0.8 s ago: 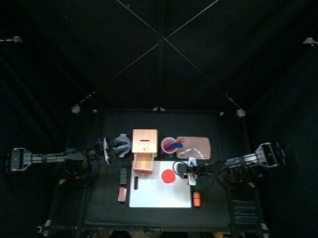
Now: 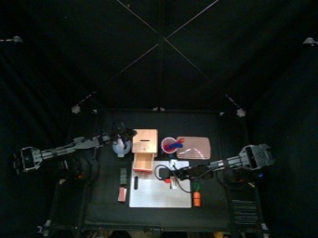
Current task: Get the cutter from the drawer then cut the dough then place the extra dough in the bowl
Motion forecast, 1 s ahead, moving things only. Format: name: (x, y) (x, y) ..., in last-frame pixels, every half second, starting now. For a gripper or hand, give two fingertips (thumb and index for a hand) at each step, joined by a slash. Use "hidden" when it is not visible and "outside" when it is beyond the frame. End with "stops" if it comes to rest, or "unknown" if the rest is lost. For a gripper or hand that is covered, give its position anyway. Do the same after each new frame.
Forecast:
left gripper: (126, 148)/(123, 144) (131, 135)/(129, 131) (137, 128)/(136, 124)
right gripper: (172, 173)/(173, 178) (164, 181)/(164, 185) (158, 182)/(158, 186)
hand on the left: outside (104, 236)/(106, 224) (109, 227)/(112, 214)

